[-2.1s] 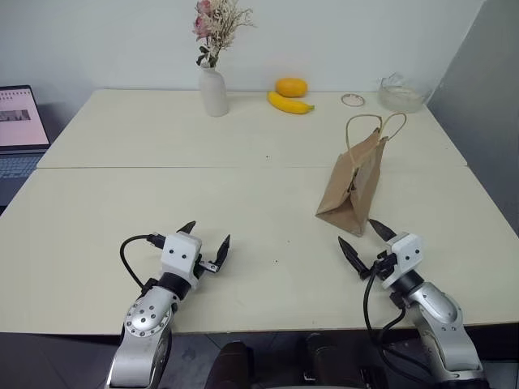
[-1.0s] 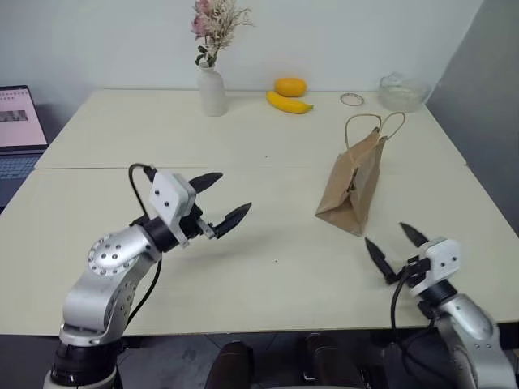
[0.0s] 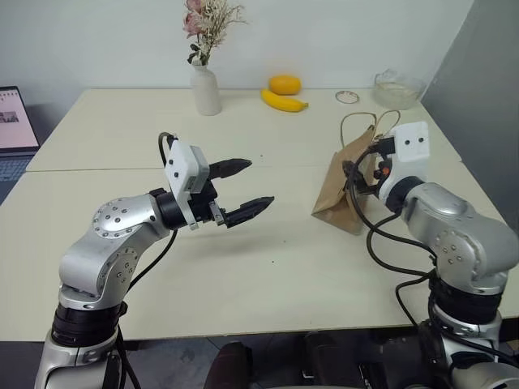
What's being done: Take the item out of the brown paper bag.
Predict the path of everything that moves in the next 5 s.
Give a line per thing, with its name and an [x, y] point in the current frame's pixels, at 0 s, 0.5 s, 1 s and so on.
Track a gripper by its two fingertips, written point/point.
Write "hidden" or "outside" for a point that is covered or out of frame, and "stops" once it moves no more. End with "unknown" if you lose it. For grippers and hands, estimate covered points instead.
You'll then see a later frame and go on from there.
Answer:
brown paper bag: [352, 182] [352, 182] [351, 181] [351, 180] [362, 173] [323, 147] [274, 149] [275, 156] [276, 158] [281, 162] [281, 162]
left gripper: [252, 163]/[275, 197] [253, 165]/[275, 199] [253, 166]/[275, 201] [249, 168]/[271, 202] [234, 169]/[259, 198] [216, 178]/[245, 203] [198, 190]/[230, 211] [180, 195]/[214, 211] [187, 188]/[221, 206] [199, 182]/[232, 202] [206, 186]/[236, 209]
right gripper: [343, 162]/[381, 148] [340, 147]/[365, 136] [342, 133]/[355, 127] [343, 127]/[347, 124] [344, 123]/[347, 119] [308, 91]/[310, 88] [256, 86]/[258, 83] [257, 105]/[259, 100] [263, 114]/[267, 101] [277, 129]/[286, 85] [281, 172]/[294, 137]

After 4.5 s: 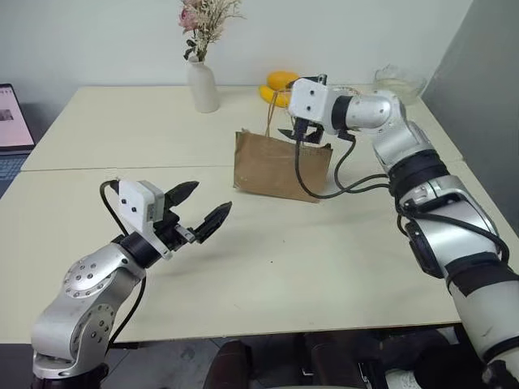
brown paper bag: [281, 162] [281, 162] [281, 162] [283, 161] [284, 160] [286, 161] [290, 173] [294, 192] [298, 211] stops
left gripper: [199, 182]/[232, 202] [206, 186]/[236, 209] [213, 190]/[241, 216] [216, 195]/[243, 223] [220, 169]/[245, 195] [231, 125]/[243, 137] [245, 132]/[249, 135] [260, 173]/[262, 176] [274, 213]/[275, 216] [281, 225]/[276, 261] [300, 232]/[290, 263]
right gripper: [277, 129]/[286, 85] [281, 172]/[294, 137] [285, 216]/[302, 189] [286, 208]/[306, 188] [289, 206]/[310, 179] [291, 203]/[317, 174] [305, 204]/[334, 175] [327, 214]/[355, 185] [349, 224]/[375, 194] [340, 262]/[359, 227] [343, 271]/[361, 236]

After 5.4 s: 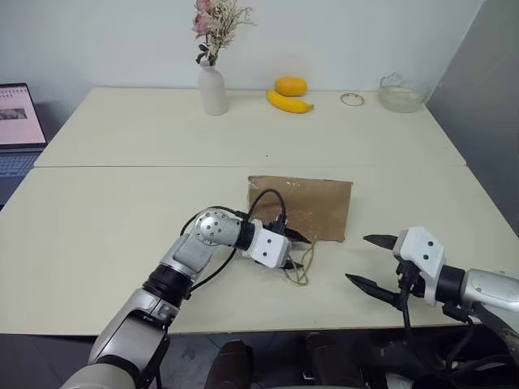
brown paper bag: [298, 211] [299, 207] [300, 203] [299, 194] [302, 185] [300, 181] [304, 196] [302, 198] [301, 195] [300, 197] [297, 198]
left gripper: [311, 243]/[303, 266] [312, 218]/[311, 221] [314, 207]/[313, 210] [313, 185]/[311, 189] [301, 137]/[302, 140] [299, 106]/[301, 110] [312, 127]/[314, 132] [311, 125]/[314, 130] [307, 113]/[309, 117] [304, 113]/[306, 118] [300, 113]/[302, 118]
right gripper: [345, 274]/[362, 237] [322, 299]/[337, 259] [283, 286]/[296, 254] [289, 271]/[292, 267] [293, 260]/[295, 256] [292, 259]/[295, 256] [302, 264]/[313, 237] [302, 254]/[315, 222] [282, 219]/[301, 193] [280, 212]/[292, 185] [281, 212]/[287, 186]

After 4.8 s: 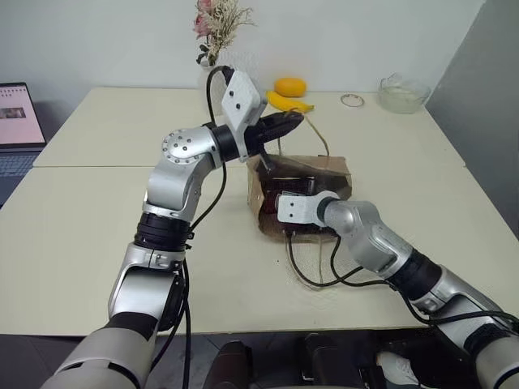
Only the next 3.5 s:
brown paper bag: [299, 199] [294, 197] [295, 194] [288, 185] [287, 182] stops
red ketchup bottle: [294, 199] [289, 197] [290, 199] [277, 199] [335, 187] [393, 175] [391, 191] [390, 204]
left gripper: [302, 113]/[303, 118] [298, 113]/[300, 118] [289, 116]/[291, 120] [286, 115]/[289, 120] [285, 118]/[287, 123] [283, 122]/[285, 126] [281, 119]/[285, 126] [279, 116]/[285, 126]
right gripper: [283, 213]/[289, 186] [278, 210]/[284, 186] [284, 211]/[288, 189] [276, 211]/[281, 186] [332, 200]/[341, 175] [388, 189]/[401, 165] [372, 200]/[389, 170] [353, 209]/[376, 172]

